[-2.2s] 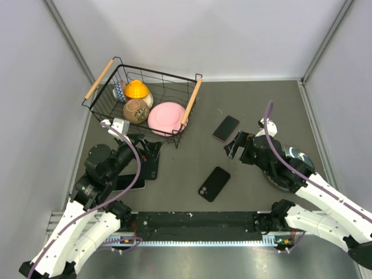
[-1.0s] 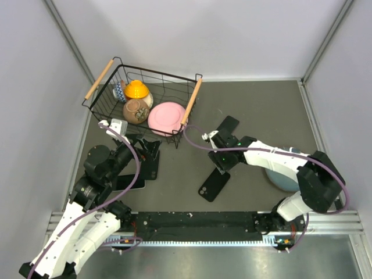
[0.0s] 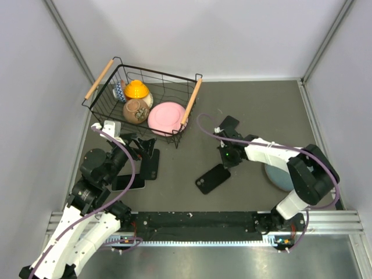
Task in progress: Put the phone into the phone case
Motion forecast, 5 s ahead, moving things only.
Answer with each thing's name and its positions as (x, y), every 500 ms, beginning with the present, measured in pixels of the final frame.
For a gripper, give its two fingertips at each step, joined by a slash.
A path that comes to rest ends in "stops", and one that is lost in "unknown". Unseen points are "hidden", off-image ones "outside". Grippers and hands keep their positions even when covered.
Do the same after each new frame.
black phone case: (213, 178) (216, 169) (221, 170) stops
purple-edged phone: (226, 128) (226, 128) (226, 128) (226, 128) (226, 128) (226, 128) (226, 128) (227, 133) (225, 138) (222, 142) (222, 142)
robot's right gripper: (226, 167)/(226, 167) (234, 169)/(234, 169) (239, 179)/(239, 180) (231, 153)/(246, 164) (225, 119)/(241, 129) (226, 109)/(228, 110) (223, 113)/(223, 113) (227, 120)/(227, 120) (235, 142)/(241, 144) (215, 138)/(231, 134) (216, 141)/(230, 134)

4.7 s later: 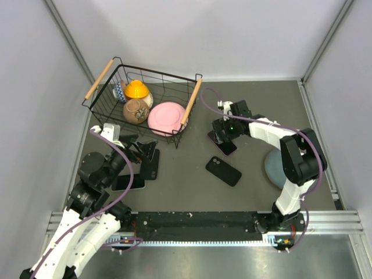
purple-edged phone: (222, 142) (222, 142) (222, 142) (223, 142) (229, 145) (231, 150) (228, 164) (227, 171) (226, 171) stops
robot's right gripper: (215, 141)/(230, 135) (214, 141)/(229, 134) (213, 144)/(227, 136) (214, 143)/(227, 136) (221, 144)/(232, 139) (225, 143)/(236, 137) (219, 168)/(229, 160) (219, 172)/(228, 163) (219, 174)/(227, 164) (217, 173)/(225, 163) (216, 174)/(226, 161)

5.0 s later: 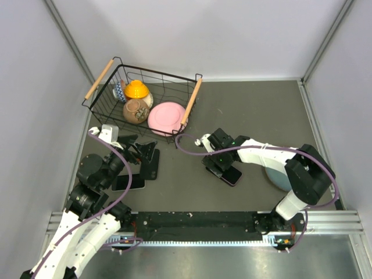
black phone case: (223, 171) (223, 171) (223, 171) (223, 171) (208, 169) (204, 169) (201, 169) (197, 171) (194, 171) stops
purple-edged phone: (224, 171) (224, 171) (224, 171) (224, 171) (208, 169) (204, 169) (201, 169) (197, 170) (194, 171) stops
robot's left gripper: (137, 135)/(155, 140) (138, 135)/(156, 140) (139, 135)/(156, 140) (149, 145)/(163, 149) (155, 157)/(167, 159) (159, 162)/(169, 163) (162, 164)/(173, 165) (164, 168)/(172, 168) (172, 172)/(180, 171) (178, 178)/(186, 178) (183, 178)/(189, 178)
robot's right gripper: (216, 174)/(226, 161) (215, 171)/(225, 158) (221, 160)/(235, 155) (220, 170)/(233, 166) (205, 176)/(217, 173) (204, 172)/(217, 170) (199, 165)/(212, 164) (192, 174)/(203, 169) (192, 174)/(203, 173) stops

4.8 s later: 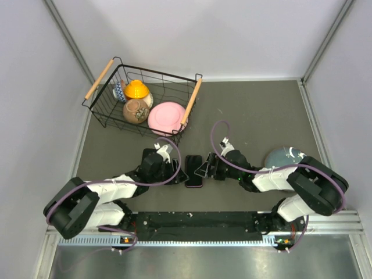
robot's right gripper: (195, 172)/(206, 174) (193, 172)/(202, 174) (195, 174)/(200, 177) (197, 178)/(200, 179) (198, 179)/(199, 180) (196, 179)/(199, 181) (196, 179)/(199, 181) (196, 179)/(198, 181) (195, 179)/(198, 180) stops

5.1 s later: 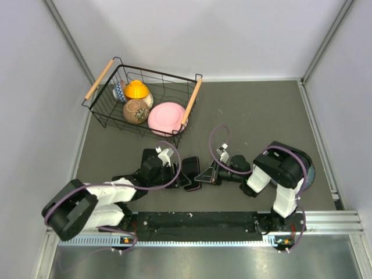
black phone case: (191, 174) (193, 173) (194, 173) (195, 175) (195, 179) (196, 185) (196, 187) (195, 187) (196, 186) (196, 184) (197, 178)
purple-edged phone: (191, 174) (193, 173) (194, 173) (195, 175) (195, 179) (196, 185) (196, 187) (195, 187) (196, 186) (196, 184) (197, 178)
robot's left gripper: (184, 182)/(190, 182) (177, 168)/(187, 170) (182, 170)/(189, 172) (189, 173)/(191, 174) (192, 179)/(192, 179) (193, 183)/(193, 184) (193, 185)/(193, 186) (192, 185)/(193, 185) (193, 184)/(193, 184) (193, 182)/(193, 183) (194, 176)/(194, 176)
robot's right gripper: (195, 178)/(195, 179) (198, 179)/(198, 179) (200, 182)/(200, 182) (200, 182)/(200, 182) (202, 179)/(201, 177) (202, 167)/(204, 162) (201, 169)/(205, 162) (202, 170)/(204, 165) (203, 169)/(203, 168) (203, 171)/(204, 167) (205, 183)/(205, 178)

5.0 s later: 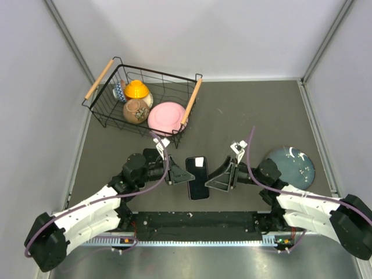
black phone case: (198, 178) (198, 175) (201, 170) (203, 165) (203, 167) (201, 171) (201, 173) (201, 171) (200, 171) (200, 173) (199, 175)
purple-edged phone: (198, 178) (198, 175) (201, 170) (203, 165) (203, 167) (201, 171) (201, 173) (201, 171) (200, 171) (200, 173) (199, 175)
robot's right gripper: (205, 183)/(205, 178) (203, 175)/(203, 175) (207, 166)/(207, 166) (208, 165)/(208, 165) (207, 171)/(207, 171) (206, 177)/(206, 177) (209, 182)/(208, 180) (209, 183)/(208, 181) (208, 182)/(208, 182) (207, 180)/(208, 179) (204, 174)/(204, 174)

